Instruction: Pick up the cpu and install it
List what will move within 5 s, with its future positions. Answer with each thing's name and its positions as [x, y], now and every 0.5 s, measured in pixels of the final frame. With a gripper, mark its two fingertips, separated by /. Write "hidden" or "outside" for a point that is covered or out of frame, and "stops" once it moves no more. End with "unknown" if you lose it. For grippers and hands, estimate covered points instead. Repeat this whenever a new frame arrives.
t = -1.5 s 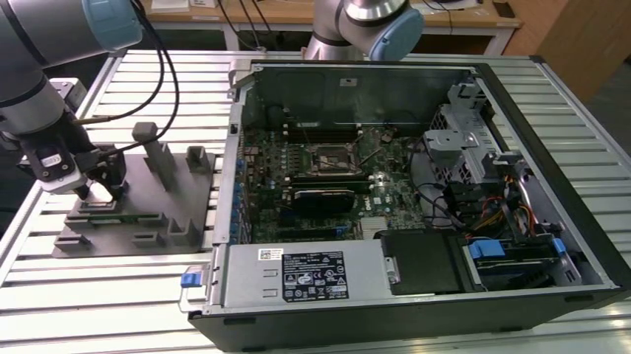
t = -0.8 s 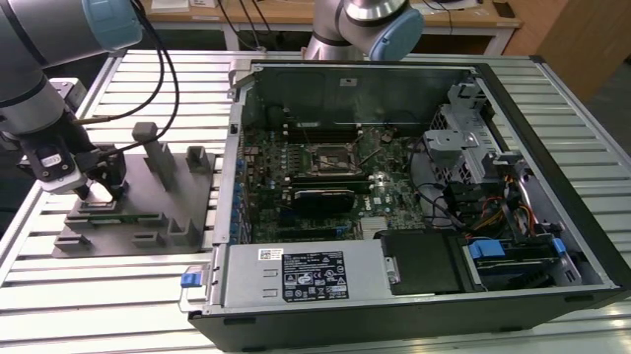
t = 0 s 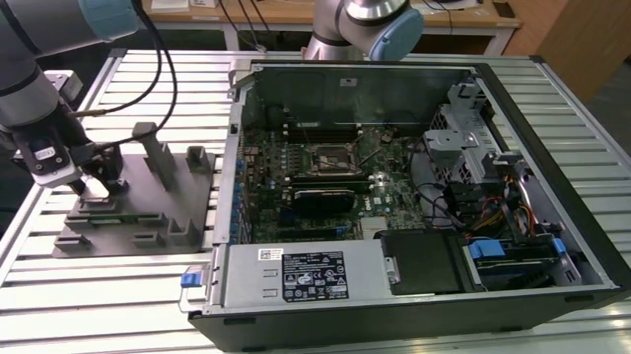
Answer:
square silver CPU: [97, 190] [94, 187] [91, 183] [88, 180] [85, 177] [82, 173] [78, 168] [75, 165] [73, 161] [69, 156] [65, 151]
gripper: [115, 190]/[88, 191] [112, 187]/[85, 187] [110, 184]/[82, 185] [108, 181]/[79, 181] [105, 177]/[76, 178] [102, 173]/[73, 173] [99, 169]/[69, 169] [97, 165]/[66, 166] [94, 161]/[63, 162] [91, 156]/[59, 157] [87, 151]/[55, 152]

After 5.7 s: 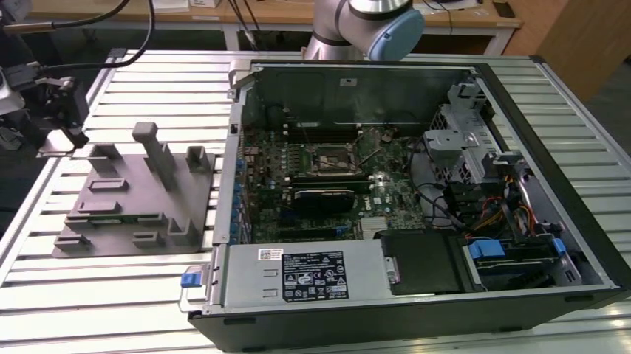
square silver CPU: [57, 144] [52, 138] [47, 131] [41, 124] [36, 118] [31, 111] [24, 103] [18, 95] [16, 92] [18, 91] [25, 91]
gripper: [82, 144]/[49, 145] [78, 138]/[44, 139] [73, 132]/[39, 133] [69, 126]/[34, 127] [64, 119]/[29, 120] [60, 113]/[24, 114] [55, 105]/[18, 106] [48, 96]/[10, 98] [45, 92]/[7, 93] [47, 92]/[8, 93] [55, 92]/[16, 93]

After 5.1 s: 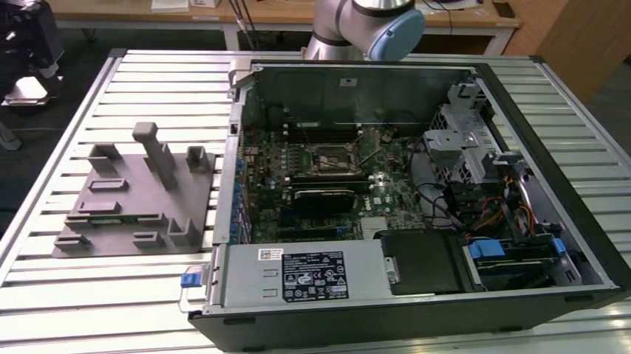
square silver CPU: [27, 91] [36, 91] [46, 91] [58, 91] [69, 91] [82, 90] [95, 90] [108, 90] [123, 89] [144, 89] [159, 89]
gripper: [57, 92]/[18, 93] [65, 92]/[27, 93] [75, 92]/[37, 93] [86, 92]/[48, 93] [97, 92]/[59, 93] [108, 92]/[70, 93] [120, 92]/[82, 93] [132, 92]/[95, 93] [145, 92]/[108, 93] [169, 92]/[132, 93] [183, 92]/[146, 93]

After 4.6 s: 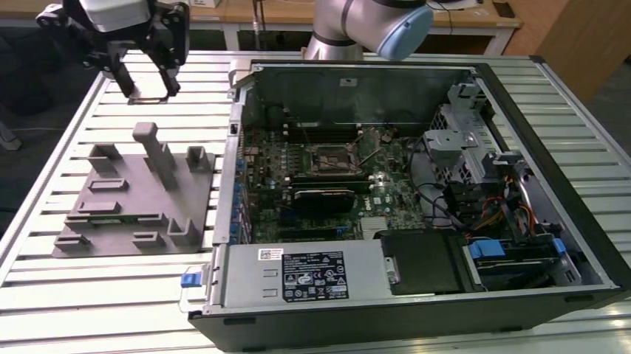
square silver CPU: [148, 89] [162, 89] [176, 89] [190, 89] [206, 89] [222, 89] [239, 89] [256, 89] [273, 89] [290, 88] [307, 88]
gripper: [172, 92]/[135, 93] [185, 92]/[149, 93] [199, 92]/[162, 93] [213, 92]/[176, 93] [228, 92]/[192, 93] [243, 92]/[206, 93] [258, 92]/[222, 93] [275, 92]/[240, 93] [292, 92]/[257, 93] [309, 92]/[274, 93] [324, 92]/[290, 93]

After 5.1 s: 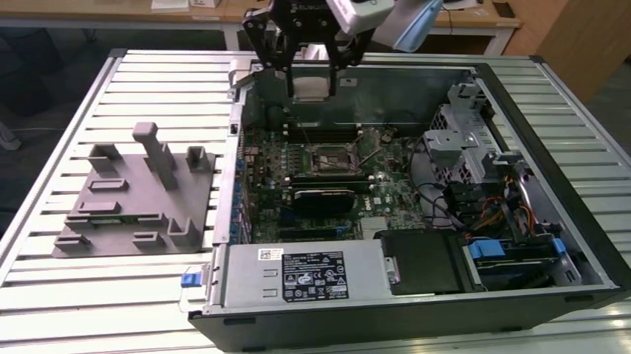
square silver CPU: [311, 88] [324, 90] [332, 94] [335, 99] [338, 104] [337, 106] [336, 107] [334, 107] [333, 108] stops
gripper: [328, 92]/[293, 93] [344, 92]/[310, 93] [350, 97]/[315, 98] [353, 103]/[319, 103] [354, 107]/[321, 108] [353, 110]/[321, 111] [351, 111]/[320, 111] [350, 111]/[319, 111] [348, 110]/[318, 111] [346, 112]/[317, 113] [346, 116]/[317, 116]

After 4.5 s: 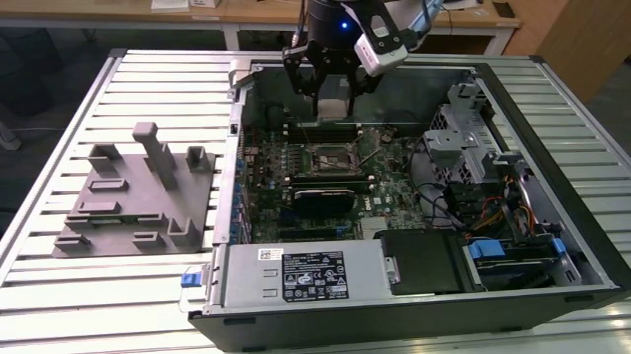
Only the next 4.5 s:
square silver CPU: [332, 109] [333, 112] [333, 116] [333, 119] [333, 123] [333, 127] stops
gripper: [346, 112]/[317, 113] [346, 116]/[317, 116] [346, 119]/[318, 119] [347, 122]/[319, 122] [347, 125]/[319, 125] [346, 129]/[320, 129] stops

